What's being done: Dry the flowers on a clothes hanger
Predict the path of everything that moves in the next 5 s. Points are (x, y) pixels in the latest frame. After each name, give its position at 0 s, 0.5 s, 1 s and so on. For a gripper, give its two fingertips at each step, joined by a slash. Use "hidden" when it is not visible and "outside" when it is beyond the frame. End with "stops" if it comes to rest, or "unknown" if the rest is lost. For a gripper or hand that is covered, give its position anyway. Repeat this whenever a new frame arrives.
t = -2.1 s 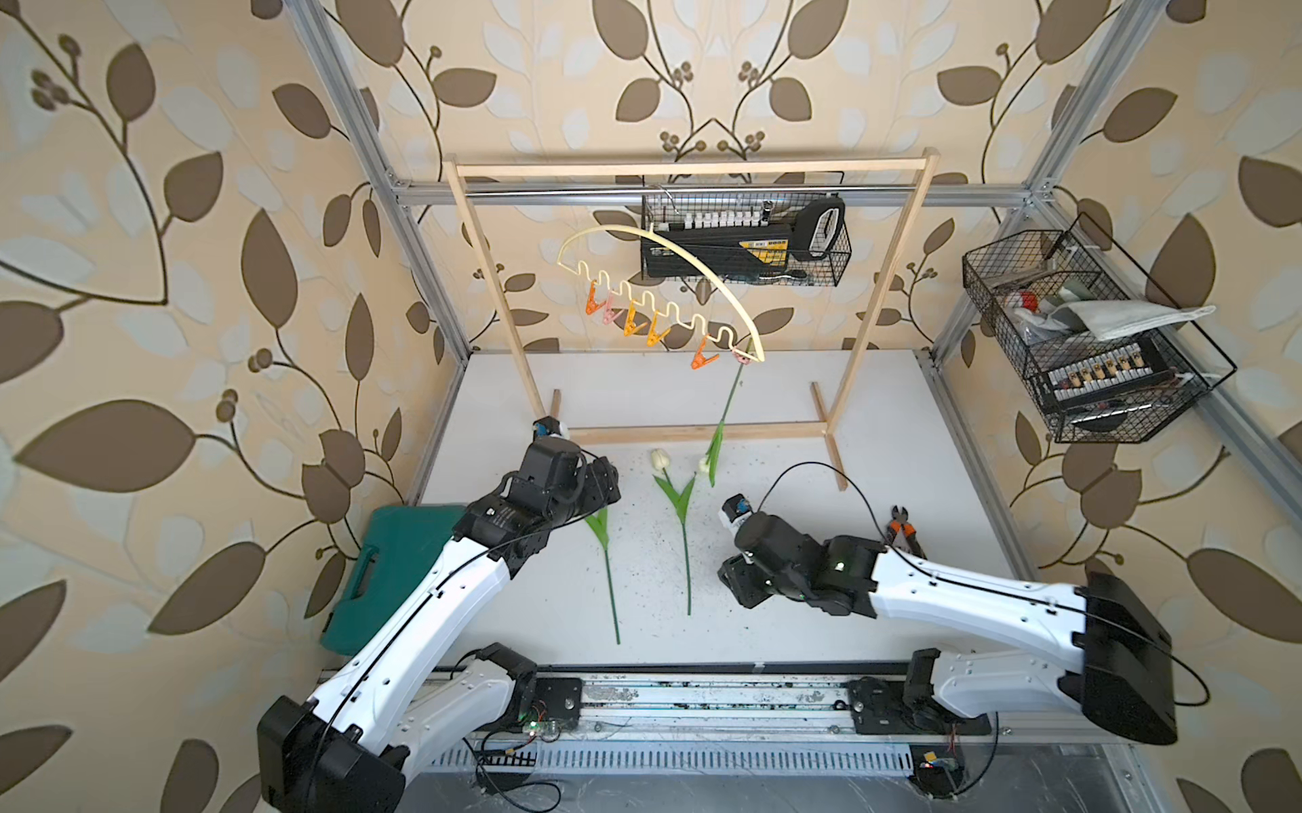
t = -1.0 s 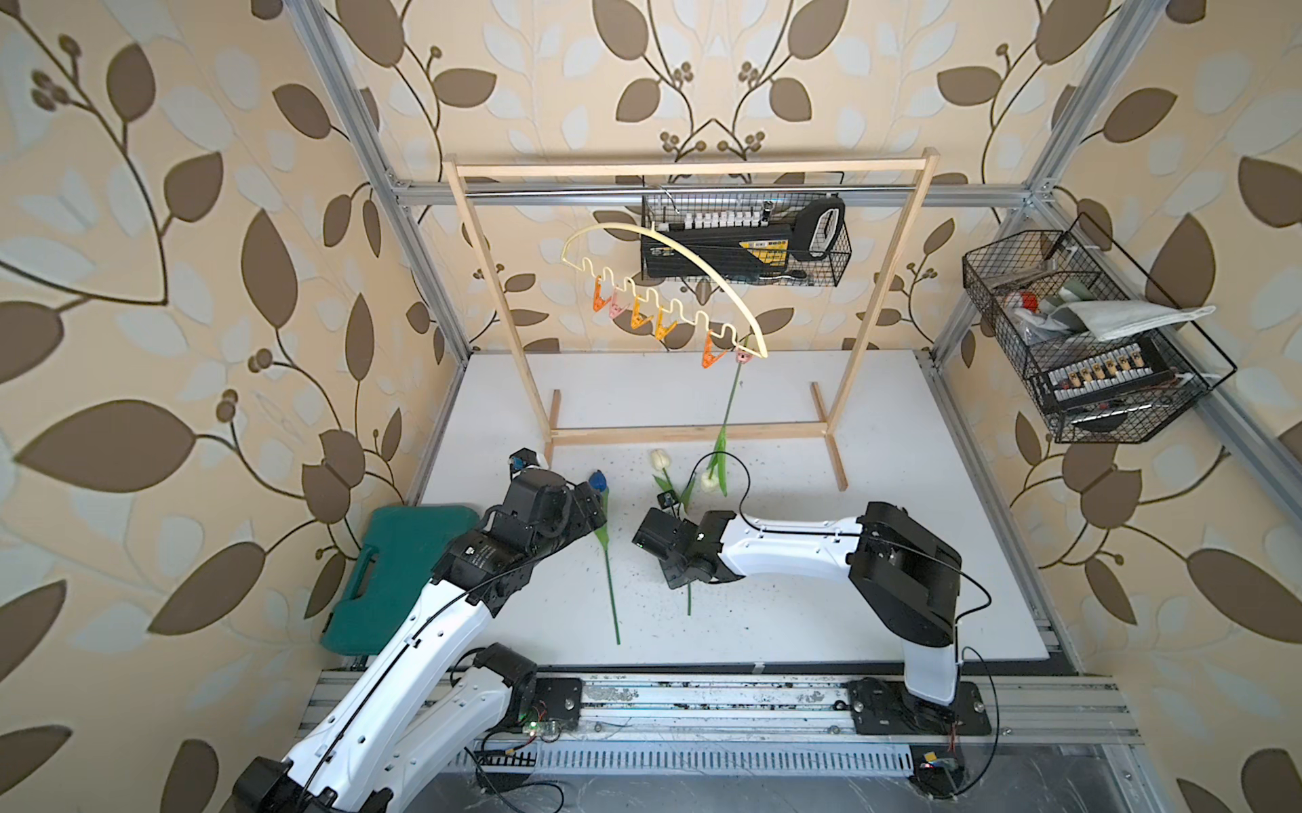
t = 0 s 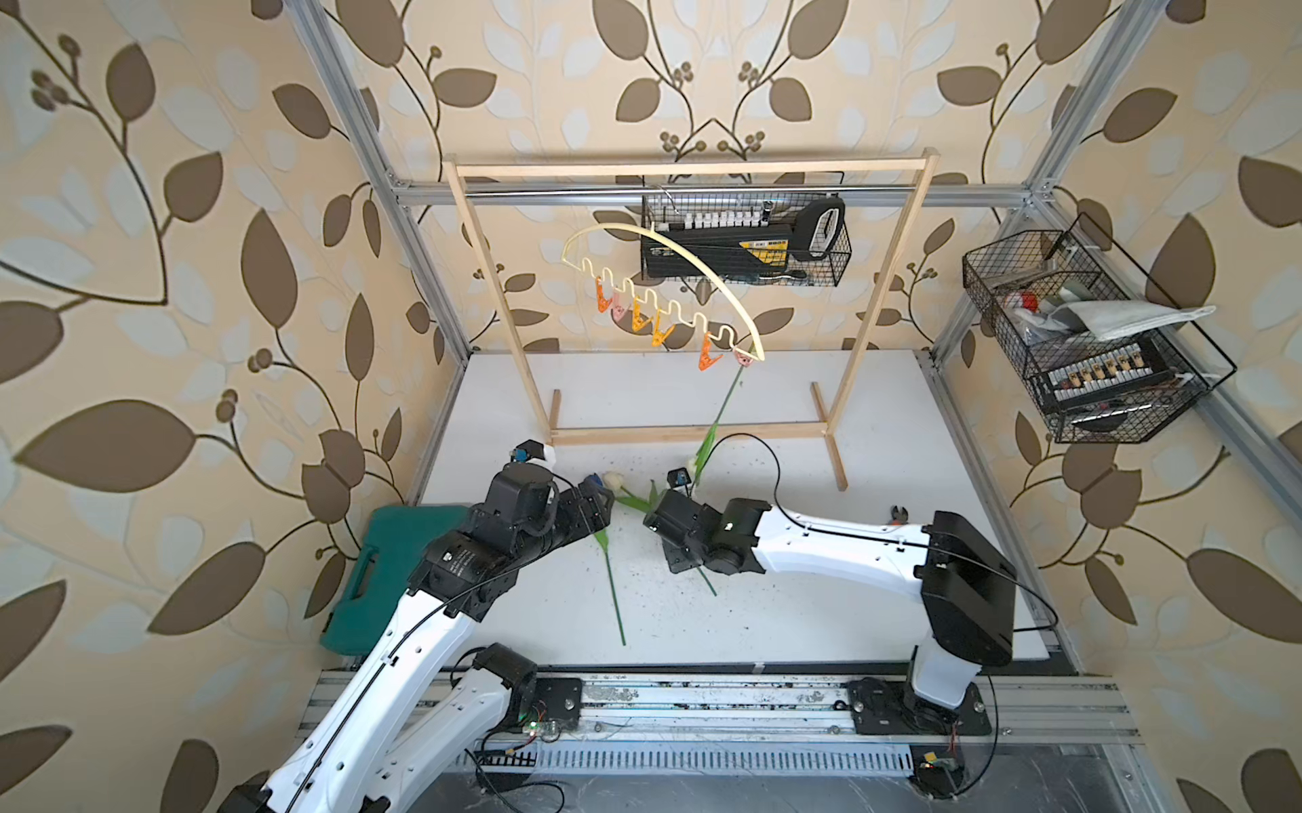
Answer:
white tulip: (659, 520) (661, 528) (661, 528) (661, 528) (657, 482) (656, 486) (642, 478) (637, 477) (637, 472) (638, 470) (641, 487)
robot's left gripper: (572, 514)/(611, 496) (577, 512)/(615, 497) (574, 514)/(611, 500) (575, 516)/(612, 502) (587, 515)/(622, 502) (617, 514)/(642, 505) (633, 502)/(650, 493) (639, 496)/(651, 489) (644, 492)/(649, 490) (642, 487)/(644, 486) (636, 503)/(637, 501)
robot's right gripper: (683, 541)/(685, 540) (680, 544)/(695, 539) (682, 561)/(696, 553) (685, 559)/(687, 558) (682, 517)/(684, 516) (670, 520)/(671, 520) (657, 515)/(658, 516) (653, 518)/(654, 519) (649, 518)/(651, 519) (645, 519)/(661, 523) (677, 564)/(689, 538)

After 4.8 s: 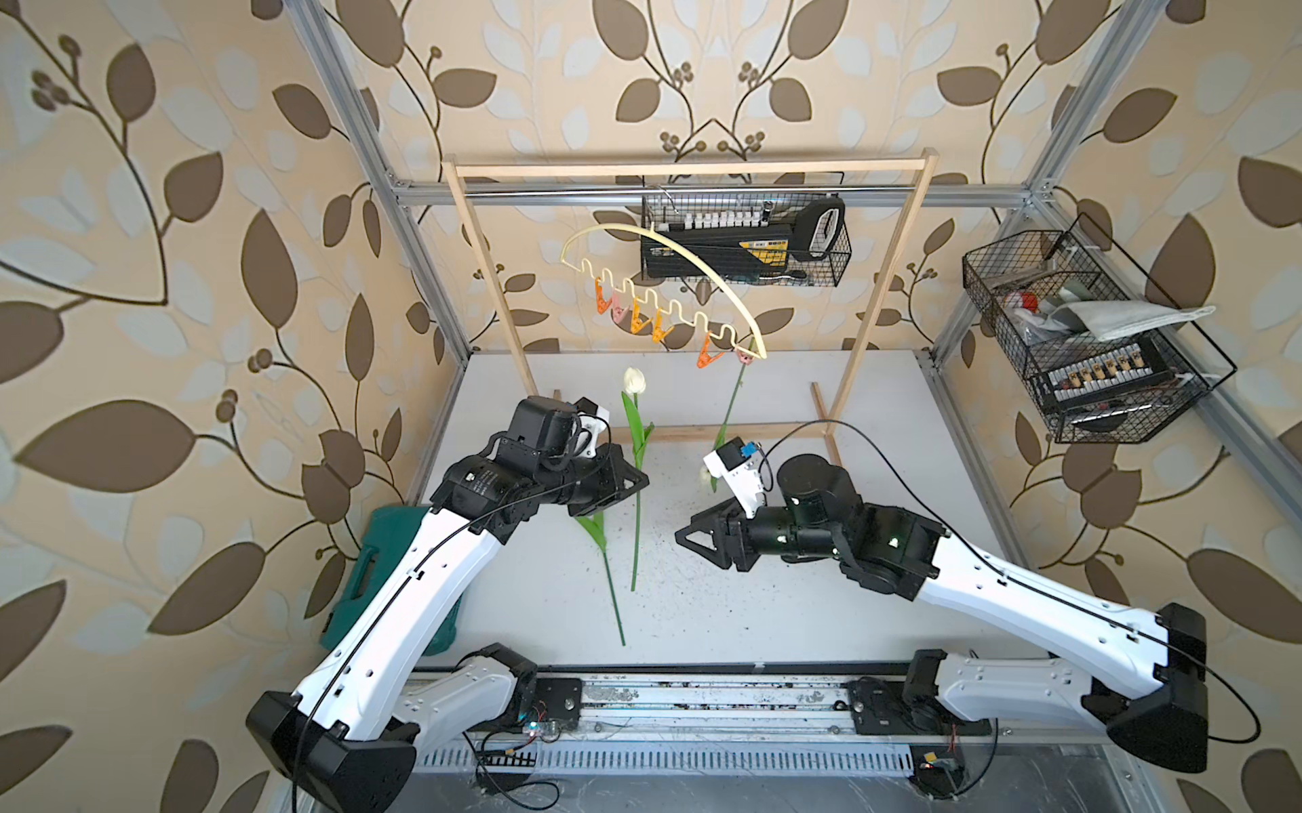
white tulip: (639, 463) (645, 522) (647, 520) (649, 518) (670, 516) (696, 515) (693, 515) (692, 521) stops
robot's left gripper: (643, 482)/(646, 480) (651, 537)/(652, 535) (659, 530)/(660, 527) (659, 531)/(660, 528) (653, 537)/(662, 518) (615, 448)/(640, 427) (649, 386)/(684, 394) (663, 362)/(695, 377) (690, 363)/(718, 382) (693, 347)/(723, 367) (698, 344)/(727, 365)
robot's right gripper: (677, 538)/(692, 525) (658, 593)/(667, 560) (637, 568)/(644, 547) (630, 559)/(636, 541) (632, 539)/(633, 535) (708, 447)/(710, 445) (698, 479)/(699, 478) (703, 476)/(704, 476) stops

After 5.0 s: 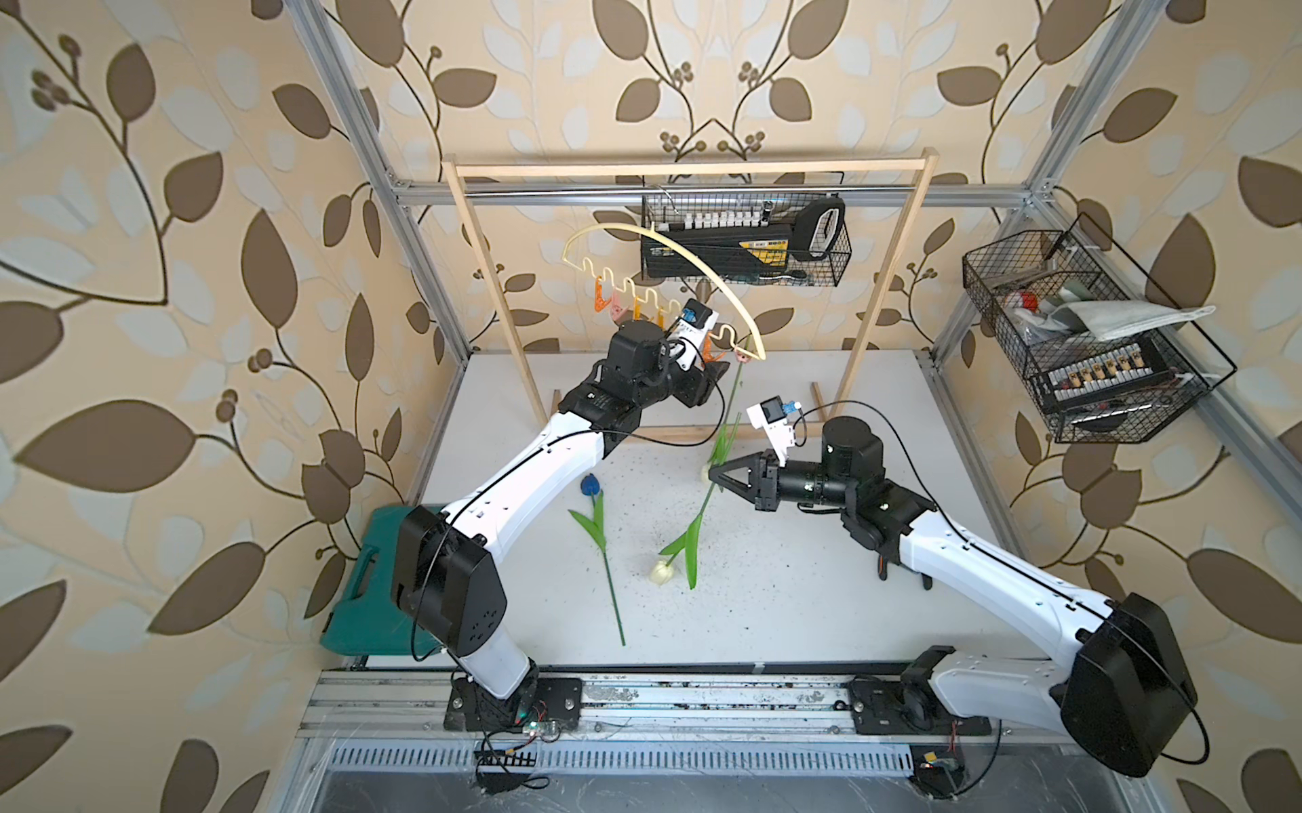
white tulip: (692, 528) (692, 530) (692, 530) (692, 530) (689, 525) (675, 493) (662, 456) (655, 451) stops
white tulip: (722, 435) (722, 435) (724, 433) (722, 433) (718, 429) (725, 414) (720, 420) (729, 416) stops
robot's left gripper: (698, 344)/(727, 365) (700, 339)/(730, 360) (703, 334)/(728, 352) (706, 332)/(724, 344) stops
robot's right gripper: (710, 474)/(711, 473) (710, 475)/(711, 474) (710, 475)/(711, 475) (710, 476)/(711, 475) (708, 472)/(708, 472) (693, 445)/(694, 445) (688, 403)/(689, 403) (686, 393)/(687, 393) stops

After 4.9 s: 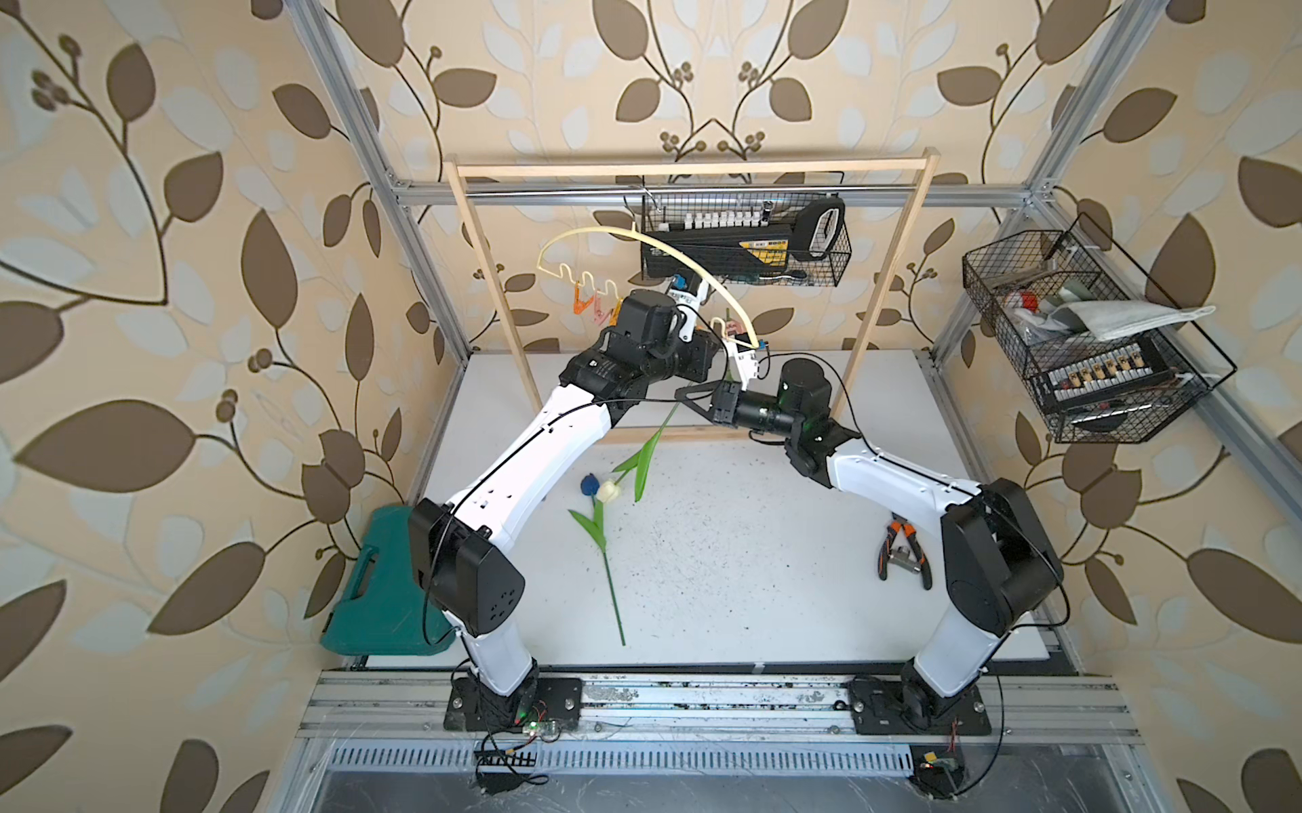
white tulip: (645, 449) (654, 444) (661, 439) (688, 427) (686, 421) (671, 421) (669, 429) (655, 433) (649, 437) stops
white tulip: (736, 409) (729, 406) (720, 406) (730, 427) (692, 435) (677, 445) (675, 457) (655, 461) (644, 463) stops
blue tulip: (602, 545) (602, 545) (602, 545) (602, 545) (602, 545) (602, 545) (602, 545) (602, 545) (599, 549) (601, 522) (576, 491)
robot's left gripper: (704, 339)/(719, 343) (701, 340)/(720, 345) (698, 339)/(722, 346) (688, 340)/(721, 349) (664, 350)/(702, 359) (576, 370)/(612, 362) (491, 497)/(532, 461) (491, 517)/(530, 477) (499, 516)/(536, 477) (532, 492)/(563, 467) (561, 504)/(579, 496)
robot's right gripper: (677, 393)/(678, 393) (677, 394)/(678, 395) (679, 400)/(684, 402) (688, 413)/(700, 414) (703, 424)/(722, 425) (733, 477)/(755, 469) (654, 601)/(676, 582) (599, 587)/(618, 573) (614, 577)/(616, 576) (626, 544)/(628, 544) (585, 518)/(587, 519)

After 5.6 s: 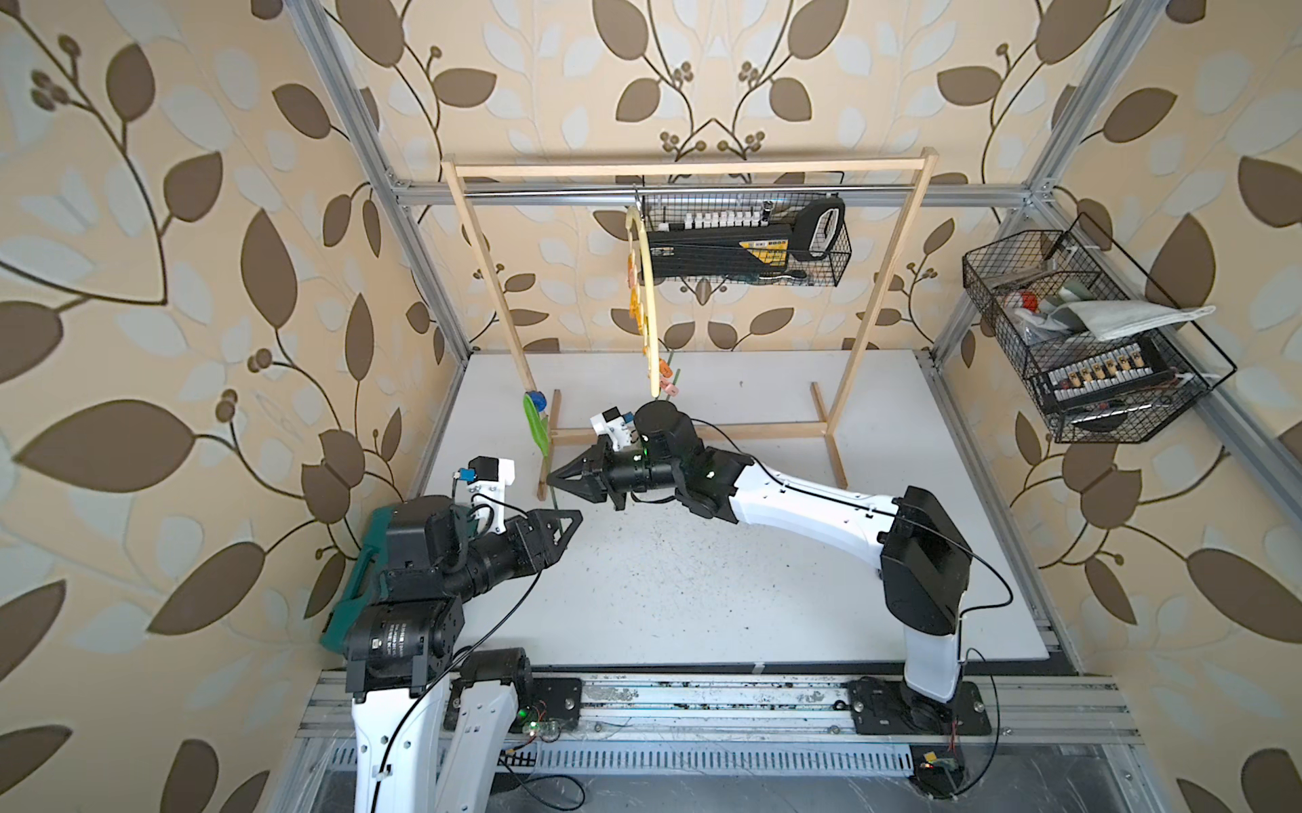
white tulip: (651, 441) (654, 439) (658, 438) (663, 433) (670, 426) (673, 425) stops
white tulip: (645, 461) (647, 461) (650, 461) (661, 458) (677, 453) (686, 449) (694, 446) (700, 441) stops
blue tulip: (545, 453) (546, 447) (547, 441) (557, 436) (572, 439) (586, 470) (599, 502) (607, 507) (604, 511) (600, 528) (689, 480)
robot's left gripper: (557, 521)/(579, 514) (561, 508)/(574, 502) (565, 504)/(572, 500) (567, 504)/(569, 503) (571, 508)/(573, 506) (582, 529)/(583, 526) (598, 539)/(599, 536) (601, 533)/(602, 530) (601, 531)/(601, 528) (601, 521)/(607, 478) (559, 406)/(582, 381)
robot's right gripper: (550, 478)/(551, 479) (552, 469)/(553, 471) (552, 469)/(553, 470) (546, 459)/(561, 481) (641, 522)/(655, 524) (658, 569)/(670, 539) (603, 561)/(613, 534) (584, 533)/(595, 508) (585, 522)/(590, 512) (588, 519)/(589, 517) (696, 451)/(698, 449)

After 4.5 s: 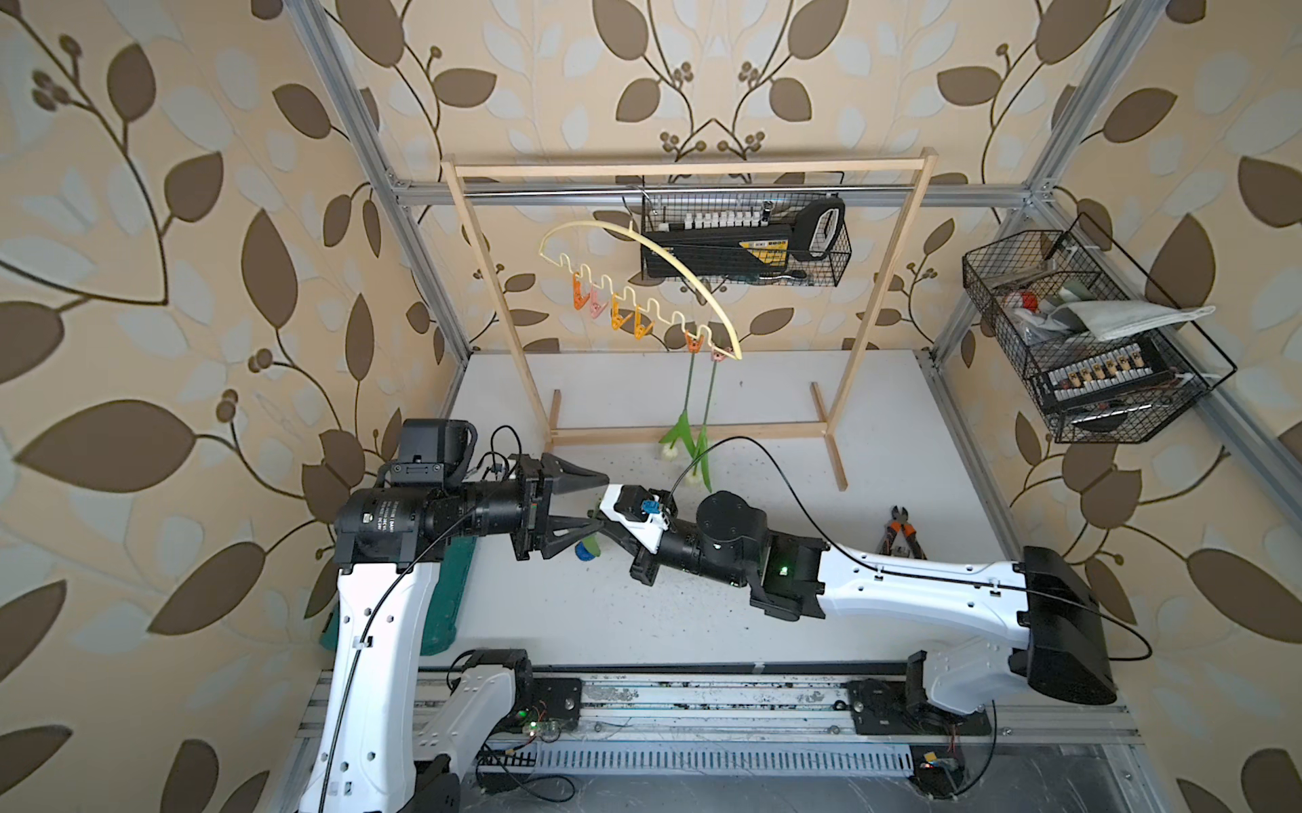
blue tulip: (600, 528) (690, 480) (663, 535) (666, 523) (667, 520) (665, 521) (665, 522) (665, 522) (665, 522) (645, 504) (627, 478)
robot's left gripper: (601, 521)/(607, 478) (559, 406)/(582, 381) (602, 355)/(638, 357) (620, 334)/(655, 344) (628, 320)/(662, 332) (633, 316)/(665, 329) (636, 312)/(664, 324) stops
robot's right gripper: (588, 519)/(589, 517) (696, 451)/(698, 449) (672, 481)/(673, 480) (678, 464)/(678, 464) (680, 463)/(681, 462) (679, 463)/(680, 462) (679, 463)/(679, 462) (679, 462)/(680, 461) (679, 462)/(680, 461) (659, 449)/(660, 449) (636, 426)/(637, 426)

